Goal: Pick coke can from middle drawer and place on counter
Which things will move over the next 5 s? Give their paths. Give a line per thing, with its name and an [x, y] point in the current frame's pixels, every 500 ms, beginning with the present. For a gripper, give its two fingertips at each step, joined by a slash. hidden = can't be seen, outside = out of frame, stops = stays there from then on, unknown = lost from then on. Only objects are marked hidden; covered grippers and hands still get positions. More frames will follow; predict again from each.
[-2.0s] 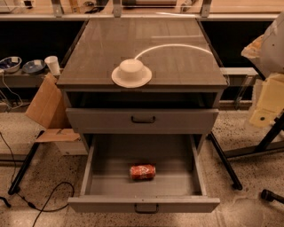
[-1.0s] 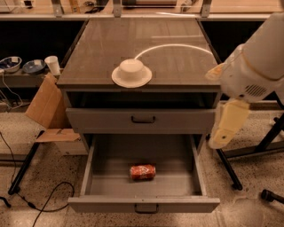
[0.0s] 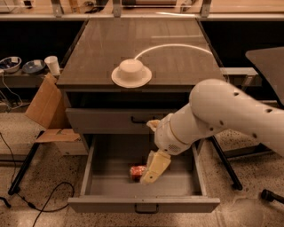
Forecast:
robot gripper with yellow fingers: [143, 182]/[147, 124] [131, 178]/[139, 125] [129, 176]/[136, 125] [135, 175]/[140, 128] [143, 178]/[146, 134] [150, 181]/[151, 139] [157, 186]/[156, 145] [158, 190]/[157, 151] [157, 192]/[157, 154] [152, 190]/[155, 153] [149, 190]/[152, 152]

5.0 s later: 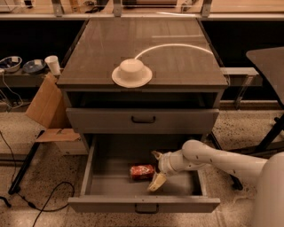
red coke can: [142, 172] [142, 172] [142, 172] [142, 172] [142, 172] [144, 170] [148, 167] [151, 161] [152, 152] [155, 139] [165, 122]
robot gripper with yellow fingers: [149, 190]/[152, 152] [147, 189]/[151, 152] [145, 186]/[149, 156] [143, 181]/[146, 160] [143, 178]/[145, 162] [145, 176]/[147, 162] [150, 174]/[151, 160] [152, 167]/[154, 153] [153, 158]/[155, 144] [157, 145]/[158, 129] [166, 129]/[168, 112]

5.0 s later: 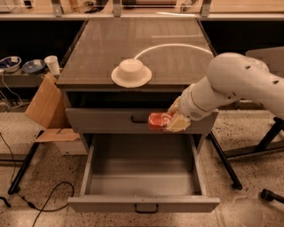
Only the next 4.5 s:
red coke can: [165, 122] [176, 111] [179, 104] [181, 89] [184, 78] [182, 70] [180, 64] [177, 66] stops
robot gripper with yellow fingers: [166, 129]/[168, 112] [177, 118]/[177, 101] [179, 111]/[180, 94] [181, 97]/[182, 79] [182, 86]/[185, 69] [181, 77]/[184, 61] [178, 70]/[182, 55] [175, 72]/[180, 57] stops

